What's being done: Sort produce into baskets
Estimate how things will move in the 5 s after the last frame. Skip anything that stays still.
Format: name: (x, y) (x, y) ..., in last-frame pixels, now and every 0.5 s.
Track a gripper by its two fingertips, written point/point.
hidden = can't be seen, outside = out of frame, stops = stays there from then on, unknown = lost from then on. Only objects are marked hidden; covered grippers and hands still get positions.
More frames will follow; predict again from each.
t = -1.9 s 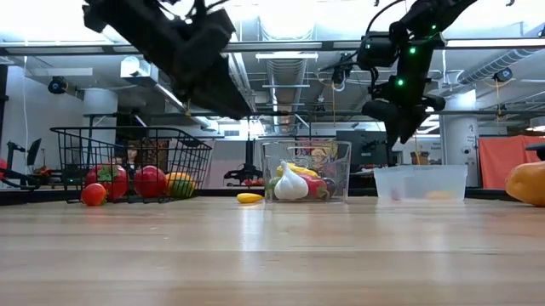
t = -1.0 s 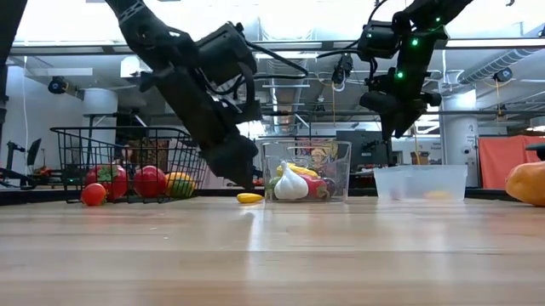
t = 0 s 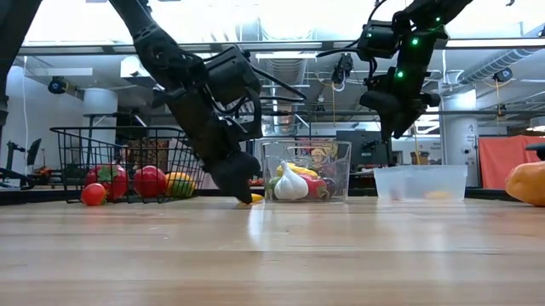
small yellow toy vegetable: (250, 198) (250, 198) (251, 198) (251, 198) (251, 198) (251, 198) (251, 198) (251, 198) (246, 199) (240, 201) (235, 202)
robot's left gripper: (238, 191)/(247, 201) (242, 198)/(245, 201) (242, 206)/(242, 206) (245, 174)/(245, 174) (250, 186)/(250, 186) (248, 195)/(248, 195) (249, 194)/(249, 194) (252, 187)/(252, 187) (252, 195)/(252, 195) (237, 192)/(237, 192) (232, 170)/(233, 170)
robot's right gripper: (385, 140)/(395, 138) (385, 140)/(395, 138) (384, 140)/(393, 138) (380, 138)/(389, 137) (380, 138)/(388, 137) (380, 138)/(388, 137) (379, 138)/(388, 137) (378, 138)/(387, 136) stops

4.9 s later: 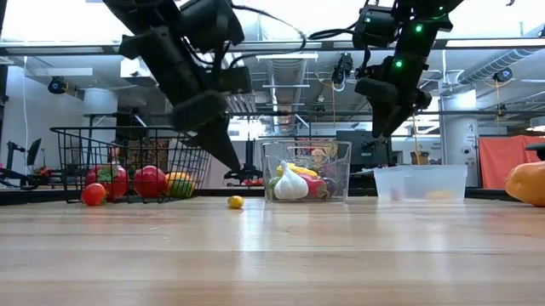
small yellow toy vegetable: (235, 202) (235, 202) (235, 202) (234, 202) (237, 183) (256, 89) (258, 26) (252, 0) hidden hidden hidden
robot's left gripper: (237, 168)/(237, 168) (232, 165)/(246, 159) (231, 178)/(250, 178) (224, 200)/(242, 207) (229, 203)/(230, 204) (253, 102)/(253, 102) (262, 22)/(262, 21) outside outside outside outside
robot's right gripper: (376, 137)/(384, 136) (374, 136)/(382, 136) (374, 136)/(380, 136) (375, 136)/(380, 136) (375, 136)/(380, 136) (346, 108)/(350, 111) outside outside outside outside outside

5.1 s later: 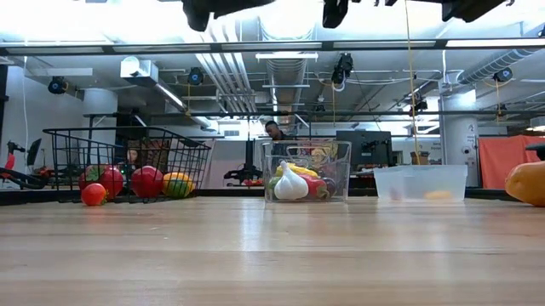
small yellow toy vegetable: hidden hidden (410, 131) (420, 196) stops
robot's left gripper: outside (234, 62)/(247, 48) (229, 69)/(241, 56) (229, 68)/(241, 56) (229, 68)/(241, 56) (230, 68)/(242, 56) (230, 68)/(242, 56) (238, 51)/(248, 42) (240, 52)/(248, 46) (241, 57)/(251, 53) (242, 58)/(251, 54)
robot's right gripper: outside (347, 88)/(348, 88) (399, 130)/(401, 130) (399, 136)/(407, 133) (388, 132)/(397, 132) (407, 77)/(409, 94) outside outside outside outside outside

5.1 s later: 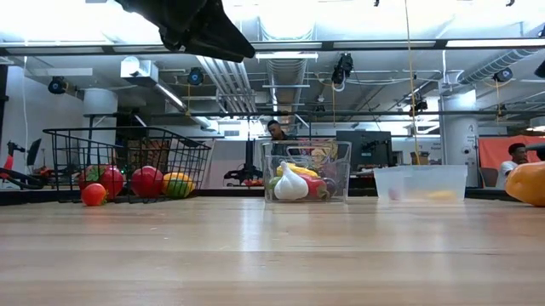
large dark red apple: hidden hidden hidden hidden hidden hidden (292, 0) (290, 0) (301, 8) (291, 33) (288, 24)
robot's left gripper: (242, 58)/(251, 54) (242, 58)/(251, 54) (241, 58)/(251, 54) (257, 26)/(248, 2) (252, 38)/(252, 17) (234, 52)/(232, 18) (267, 35)/(277, 5) (253, 44)/(259, 9) (213, 22)/(225, 6) (218, 13)/outside (222, 26)/(232, 3)
robot's right gripper: outside outside outside (417, 43)/(429, 81) outside outside outside outside outside/(292, 5) (280, 7)/(282, 32) (280, 1)/(280, 28)

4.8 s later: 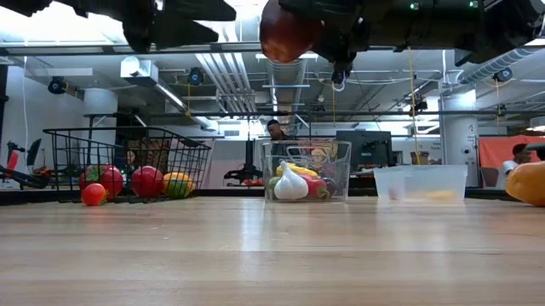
large dark red apple: (290, 31) (286, 15) (284, 2) (283, 4) (278, 24) (225, 40) (168, 98) (145, 129) (142, 149) (146, 168) (153, 180)
robot's left gripper: (217, 32)/(231, 12) (244, 26)/outside (268, 13)/outside (271, 9)/outside (263, 30)/(276, 13) (216, 49)/(231, 39) (157, 93)/(171, 93) (135, 124)/(144, 125) (134, 144)/(140, 143) (134, 159)/(137, 160) (138, 148)/(146, 149)
robot's right gripper: (280, 3)/(281, 29) outside/(276, 9) outside outside outside outside/(311, 27) (302, 34)/(313, 61) (303, 35)/(313, 62) (302, 36)/(313, 62) (303, 40)/(314, 66) (303, 40)/(314, 66)

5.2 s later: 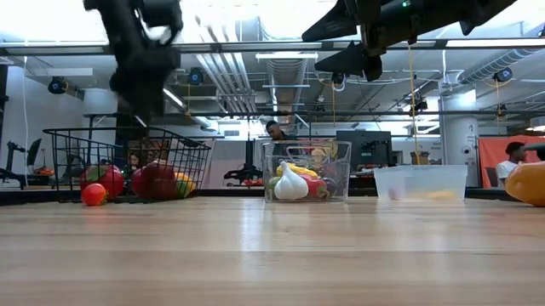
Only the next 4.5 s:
small red strawberry: (95, 195) (95, 195) (95, 195) (95, 195) (95, 195) (95, 195) (95, 195) (95, 195) (96, 191) (123, 130)
robot's left gripper: (147, 124)/(158, 120) (154, 79)/(171, 64) (70, 131)/(95, 134) (37, 158)/(76, 171) (56, 174)/(89, 188) (73, 180)/(102, 192) (78, 188)/(106, 198) (81, 192)/(103, 200) (87, 194)/(101, 199) (99, 167)/(107, 170)
robot's right gripper: (303, 40)/(314, 66) (303, 40)/(314, 66) (303, 40)/(314, 66) (300, 28)/(310, 56) (294, 4)/(303, 37) (295, 7)/(304, 39) (295, 7)/(304, 39) (295, 7)/(304, 39) (295, 7)/(304, 39) (299, 20)/(307, 50)

